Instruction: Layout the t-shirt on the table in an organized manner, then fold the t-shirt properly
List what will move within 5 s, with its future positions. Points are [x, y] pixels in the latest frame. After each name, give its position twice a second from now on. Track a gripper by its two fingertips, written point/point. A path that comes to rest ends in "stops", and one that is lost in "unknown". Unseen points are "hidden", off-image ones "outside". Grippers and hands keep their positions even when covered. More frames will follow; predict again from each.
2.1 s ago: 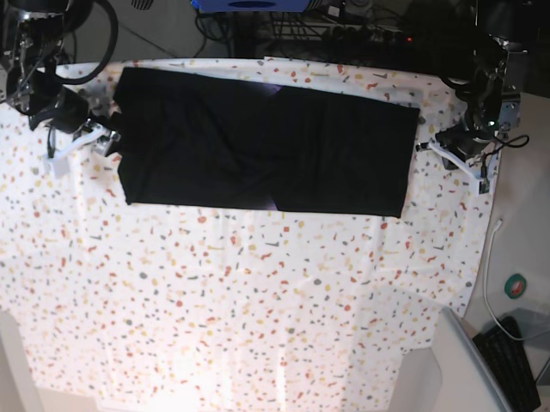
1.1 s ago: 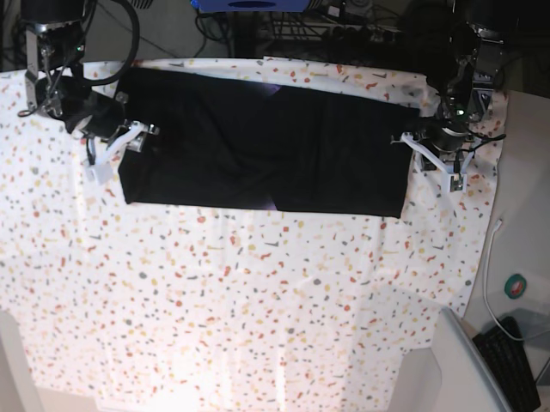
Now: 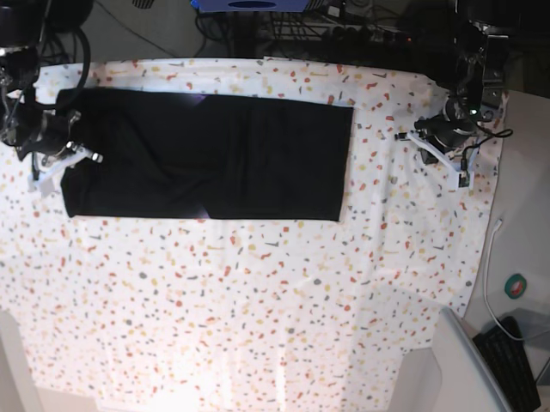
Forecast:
black printed t-shirt: [206, 156] [217, 167] [258, 161] [263, 162] [268, 163] stops
robot's left gripper: [430, 160]/[430, 160] [438, 158]/[438, 158] [439, 158]/[439, 158] [404, 162]/[404, 162] [374, 168]/[374, 168] [349, 170]/[349, 170] [354, 167]/[353, 167] [425, 164]/[425, 164] [494, 133]/[493, 133] [492, 128]/[492, 128] [491, 125]/[491, 125]
robot's right gripper: [95, 162]/[94, 162] [130, 186]/[128, 185] [213, 180]/[211, 180] [241, 177]/[239, 176] [243, 176]/[241, 176] [269, 175]/[267, 174] [271, 182]/[268, 181] [269, 181]/[267, 180] [296, 191]/[258, 182] [366, 171]/[325, 178] [255, 222]/[254, 222]

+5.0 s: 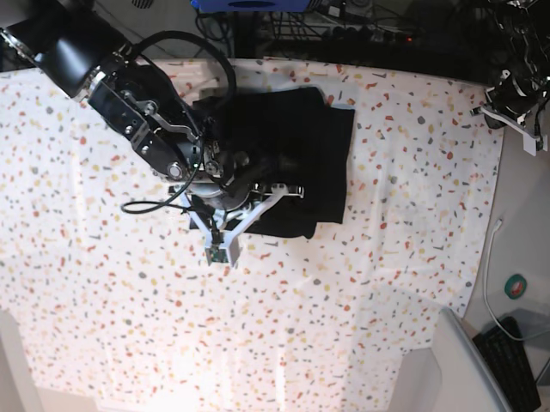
robot's left gripper: [491, 125]/[491, 125] [484, 100]/[484, 100] [464, 135]/[452, 133] [515, 115]/[503, 117] [477, 120]/[465, 119] [368, 165]/[324, 150] [307, 167]/[271, 166] [325, 183]/[286, 179] [319, 169]/[281, 172] [302, 174]/[264, 174] [300, 168]/[262, 169]
robot's right gripper: [255, 222]/[254, 222] [253, 168]/[252, 168] [245, 156]/[244, 157] [328, 165]/[292, 175] [340, 159]/[308, 174] [190, 235]/[156, 221] [149, 218]/[118, 202] stops

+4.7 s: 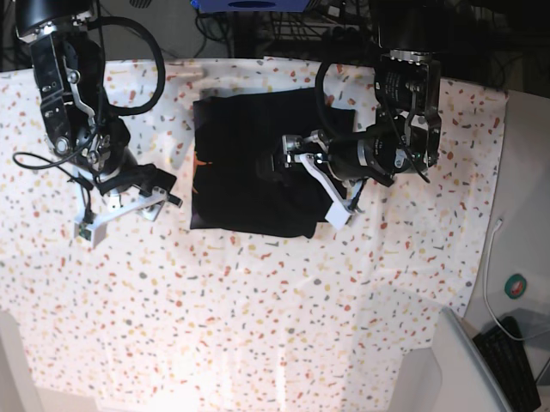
black printed t-shirt: [270, 162] [270, 162] [271, 167] [276, 166] [279, 165] [284, 164] stops
robot's left gripper: [301, 173]/[263, 173] [291, 167]/[273, 168] [283, 178]/[282, 178] [310, 177]/[309, 177] [318, 172]/[317, 172] [327, 165]/[326, 165] [355, 163]/[323, 162] [380, 145]/[342, 145] [359, 133]/[319, 126] [335, 125]/[333, 125] [350, 118]/[348, 118]
robot's right gripper: [151, 216]/[120, 199] [151, 216]/[120, 199] [151, 215]/[121, 198] [151, 216]/[120, 199] [153, 215]/[123, 199] [153, 215]/[123, 198] [160, 215]/[129, 198] [172, 210]/[141, 195] [166, 212]/[135, 197] stops

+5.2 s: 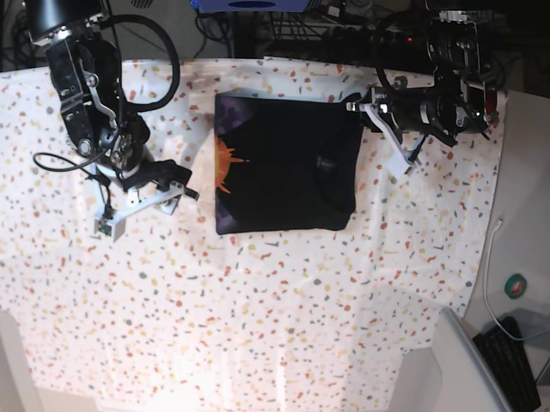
black printed t-shirt: [288, 163] [289, 161] [289, 161] [289, 161] [289, 161] [289, 161] [287, 162] [284, 162] [281, 162] [271, 171] [261, 176]
robot's left gripper: [350, 117]/[348, 117] [357, 120]/[341, 120] [401, 144]/[366, 142] [391, 156]/[358, 156] [383, 155]/[369, 155] [384, 154]/[343, 160] [345, 162]/[308, 167] [344, 171]/[340, 168] [284, 206]/[282, 201] [273, 213]/[271, 209] [267, 220]/[265, 216]
robot's right gripper: [166, 210]/[135, 194] [193, 197]/[160, 185] [204, 208]/[170, 198] [201, 201]/[167, 191] [201, 201]/[167, 191] [200, 201]/[166, 191] [193, 200]/[160, 190] [154, 214]/[123, 201] [107, 198]/[80, 179] [101, 195]/[74, 177] [102, 195]/[75, 177]

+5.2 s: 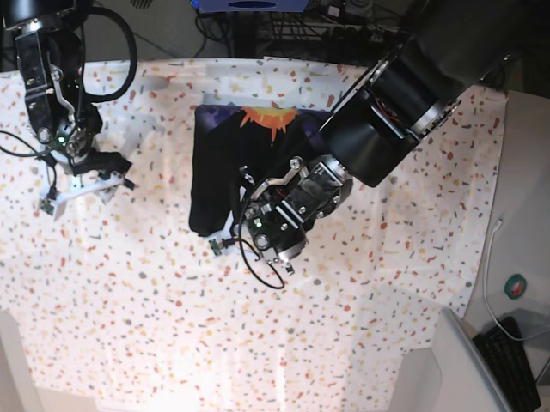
black printed t-shirt: [258, 176] [244, 178] [244, 179] [243, 182] stops
robot's left gripper: [261, 219]/[259, 215] [246, 220]/[244, 217] [246, 223]/[244, 219] [248, 236]/[242, 225] [248, 292]/[229, 256] [300, 190]/[300, 190] [300, 167]/[300, 167] [300, 161]/[299, 161] [369, 154]/[369, 153] [380, 13]/[379, 12] outside
robot's right gripper: [102, 195]/[75, 177] [103, 195]/[75, 177] [103, 195]/[76, 177] [104, 195]/[77, 177] [117, 201]/[88, 186] [195, 171]/[194, 172] [204, 164]/[203, 164] [193, 163]/[192, 163] [134, 116]/[133, 116] outside outside

